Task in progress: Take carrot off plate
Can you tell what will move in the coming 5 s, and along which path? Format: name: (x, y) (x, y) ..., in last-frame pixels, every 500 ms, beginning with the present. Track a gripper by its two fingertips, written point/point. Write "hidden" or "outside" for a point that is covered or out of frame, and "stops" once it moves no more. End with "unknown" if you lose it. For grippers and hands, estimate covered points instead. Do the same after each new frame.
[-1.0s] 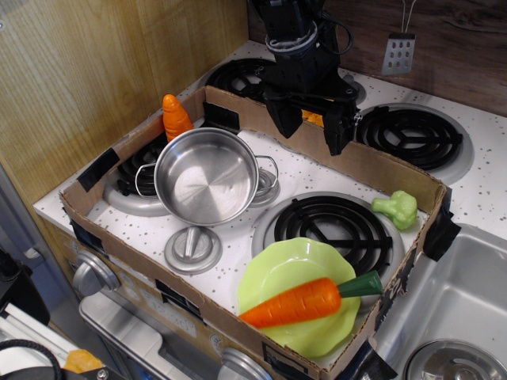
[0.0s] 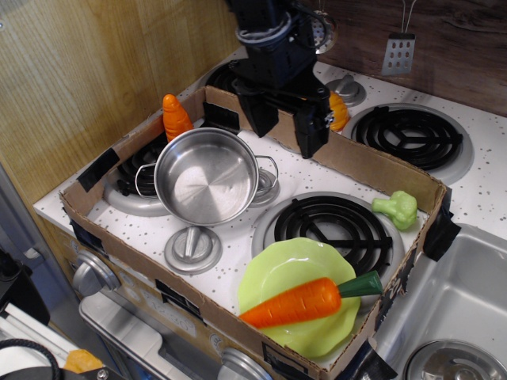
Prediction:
orange toy carrot with green stem: (308, 301) (308, 301) (308, 301) (308, 301) (308, 301) (310, 298) (312, 294) (307, 243) (265, 173) (267, 116) (280, 105)
black robot gripper: (262, 135)/(308, 157) (267, 172)/(283, 210) (281, 232)/(288, 276) (292, 265)/(301, 309) (305, 283)/(319, 329) (310, 297)/(325, 339) (312, 305)/(325, 340) (314, 244)/(323, 275) (265, 174)/(260, 200) (266, 114)/(255, 137) (280, 106)/(268, 127)

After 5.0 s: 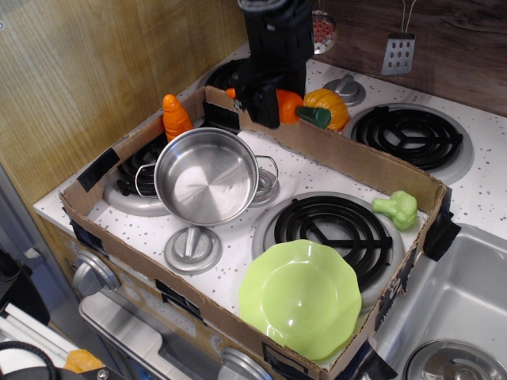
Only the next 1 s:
orange toy carrot with green stem: (280, 105) (287, 137) (284, 158)
silver two-handled pot: (207, 177) (201, 177) (192, 177)
black robot gripper: (280, 106)/(268, 127) (290, 131)/(274, 156) (290, 142)/(266, 174)

